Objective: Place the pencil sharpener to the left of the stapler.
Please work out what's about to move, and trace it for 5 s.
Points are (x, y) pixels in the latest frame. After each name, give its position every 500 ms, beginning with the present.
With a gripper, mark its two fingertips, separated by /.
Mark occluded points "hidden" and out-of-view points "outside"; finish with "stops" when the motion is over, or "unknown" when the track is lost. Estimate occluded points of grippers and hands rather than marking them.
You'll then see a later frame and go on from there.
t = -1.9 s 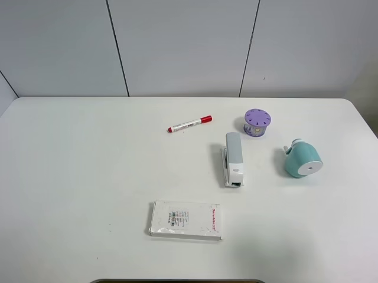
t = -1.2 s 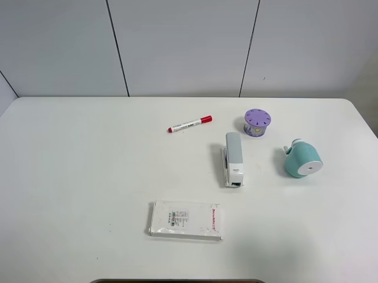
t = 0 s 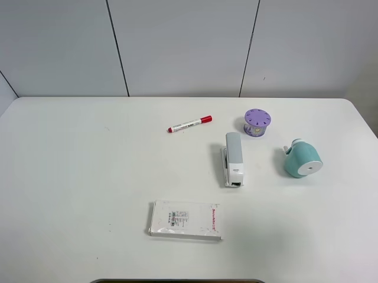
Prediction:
teal pencil sharpener: (303, 159) (303, 159) (303, 159) (303, 159) (303, 159) (303, 159) (303, 159) (304, 159) (306, 159) (307, 159) (314, 150)
black robot gripper: outside outside outside (305, 154)/(354, 154) (294, 160)/(337, 159) (287, 166)/(328, 166) (283, 167)/(323, 168) (286, 167)/(324, 166) (287, 168)/(326, 165) (289, 168)/(327, 165) (294, 159)/(335, 157)

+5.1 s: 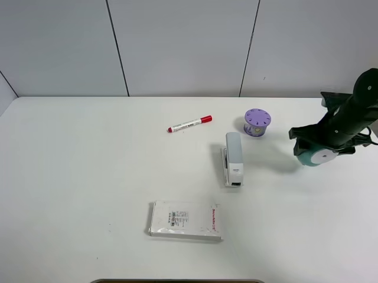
teal pencil sharpener: (316, 146) (301, 126) (265, 94) (222, 103) (194, 120) (185, 137) (183, 150) (184, 154) stops
black robot gripper: (296, 155)/(337, 154) (279, 134)/(324, 135) (243, 101)/(289, 106) (201, 110)/(244, 111) (175, 127)/(211, 128) (167, 145)/(200, 146) (166, 157)/(197, 157) (168, 162)/(198, 162) stops

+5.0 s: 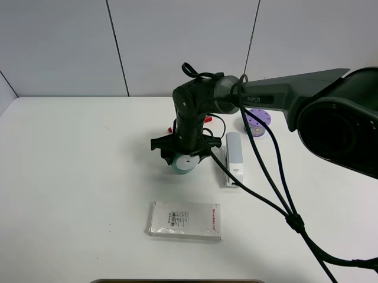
black robot gripper: (169, 165)/(199, 163) (166, 167)/(200, 165) (163, 169)/(202, 166) (163, 165)/(204, 162) (166, 157)/(208, 153) (180, 126)/(225, 122) (198, 87)/(246, 84) outside outside outside outside

